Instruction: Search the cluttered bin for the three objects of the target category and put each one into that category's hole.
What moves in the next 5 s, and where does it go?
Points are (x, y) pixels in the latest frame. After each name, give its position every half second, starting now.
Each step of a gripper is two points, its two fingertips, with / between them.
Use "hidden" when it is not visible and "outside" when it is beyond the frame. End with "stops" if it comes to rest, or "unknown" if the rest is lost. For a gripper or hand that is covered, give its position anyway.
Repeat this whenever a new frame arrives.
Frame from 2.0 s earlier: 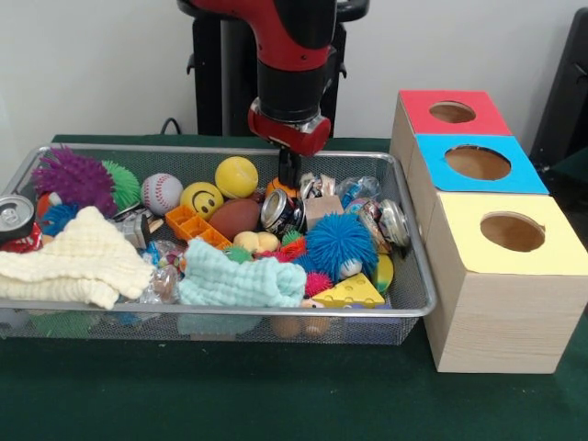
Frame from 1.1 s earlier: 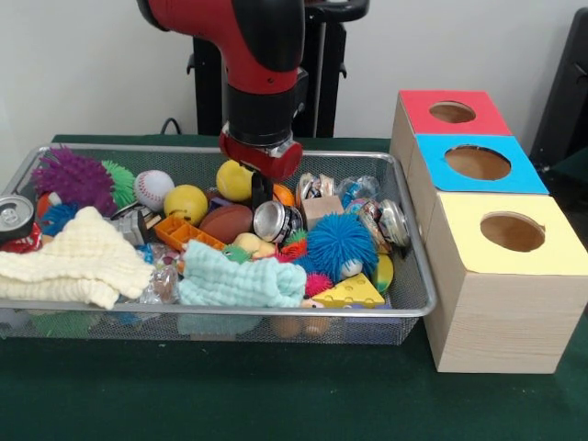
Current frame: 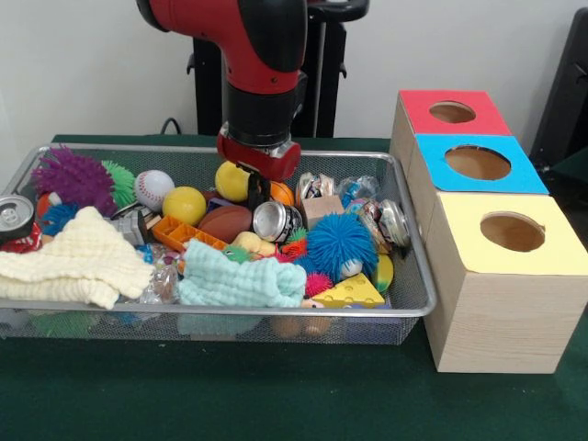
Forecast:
crushed black soda can: (277, 222) (276, 223) (276, 223) (277, 223) (259, 221) (252, 224) (248, 226) (249, 224) stops
brown toy football: (225, 225) (222, 227) (219, 228) (211, 232) (210, 232) (203, 229) stops
orange plastic block: (188, 238) (186, 240) (183, 241) (177, 243) stops
gripper: (253, 212)/(253, 212) (248, 217)/(248, 217) (246, 217)/(246, 217) (241, 246)/(241, 246) (240, 259)/(240, 259) (251, 264)/(230, 257) (254, 265)/(227, 256) (256, 247)/(229, 238) (269, 222)/(240, 214) stops

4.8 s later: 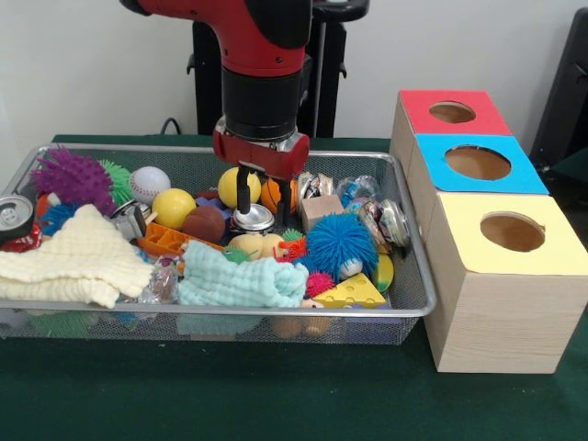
gripper: (272, 223)/(243, 214) (273, 216)/(247, 204) (262, 211)/(239, 196) (244, 210)/(223, 195) (229, 212)/(210, 196) (238, 226)/(219, 210) (265, 242)/(246, 226) (280, 248)/(261, 233) (258, 266)/(241, 250) (257, 264)/(240, 249) (259, 261)/(242, 246)

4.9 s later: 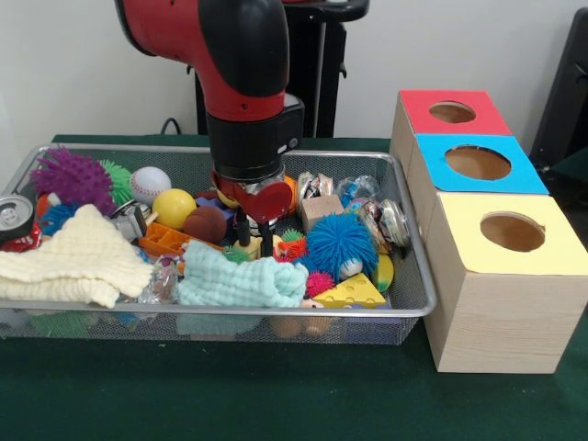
crushed black soda can: (254, 222) (255, 221) (255, 219) (253, 218) (252, 219) (256, 215) (257, 214) (257, 217) (261, 218) (266, 217) (267, 217)
gripper: (259, 261)/(242, 246) (283, 251)/(263, 237) (278, 239)/(258, 226) (257, 236)/(238, 223) (247, 249)/(228, 236) (261, 245)/(242, 231) (261, 243)/(243, 230) (252, 260)/(235, 247) (252, 264)/(234, 252) (246, 258)/(243, 256) (246, 258)/(243, 256)

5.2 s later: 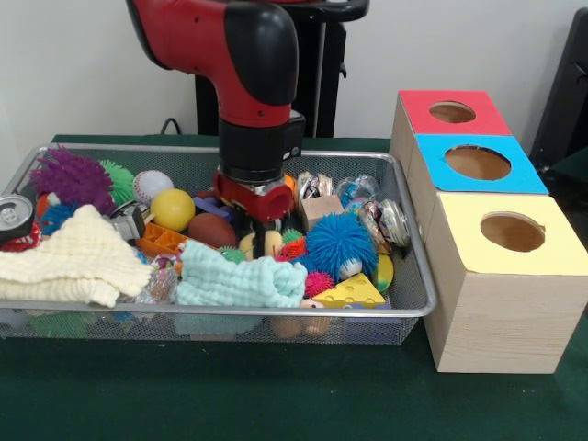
pale yellow plush toy: (260, 243) (274, 243) (275, 240) (279, 227) (291, 198) (297, 161) (299, 141) (319, 123) (338, 111) (347, 107) (348, 100)
crushed black soda can: (267, 217) (272, 212) (272, 209) (275, 199) (279, 178) (258, 223) (262, 221) stops
gripper: (252, 256)/(249, 254) (263, 253)/(260, 251) (266, 248)/(262, 245) (269, 231)/(265, 229) (281, 199)/(277, 197) (282, 165)/(278, 163) (288, 144)/(283, 142) (312, 122)/(307, 121) (333, 116)/(329, 115) (336, 112)/(332, 110) (337, 104)/(333, 102)

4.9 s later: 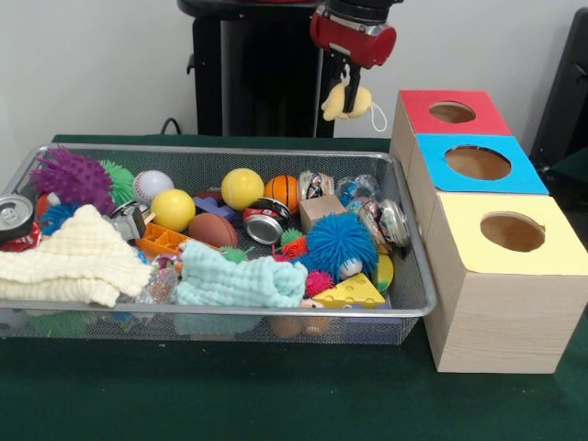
pale yellow plush toy: (346, 102) (355, 94) (365, 81) (380, 78) (396, 87) (399, 91) (408, 92) (423, 90) (426, 89) (430, 79) (444, 54)
gripper: (335, 107)/(331, 105) (343, 97)/(339, 95) (351, 86)/(347, 84) (368, 84)/(364, 82) (388, 93)/(384, 91) (387, 97)/(384, 94) (392, 95)/(388, 93) (410, 94)/(407, 92) (413, 93)/(410, 91) (411, 86)/(408, 84) (428, 60)/(425, 58)

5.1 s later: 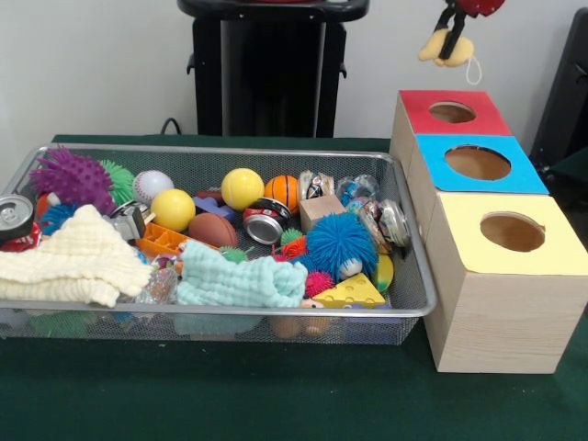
pale yellow plush toy: (447, 49) (461, 32) (469, 29) (459, 45) (433, 67) (427, 71) (438, 72) (446, 78) (430, 89) (421, 101) (424, 109)
gripper: (432, 54)/(429, 52) (446, 34)/(443, 32) (455, 28)/(452, 26) (446, 43)/(444, 40) (423, 62)/(420, 59) (414, 67)/(413, 64) (427, 67)/(425, 64) (434, 72)/(432, 69) (417, 85)/(415, 82) (408, 97)/(406, 94) (415, 103)/(413, 100)

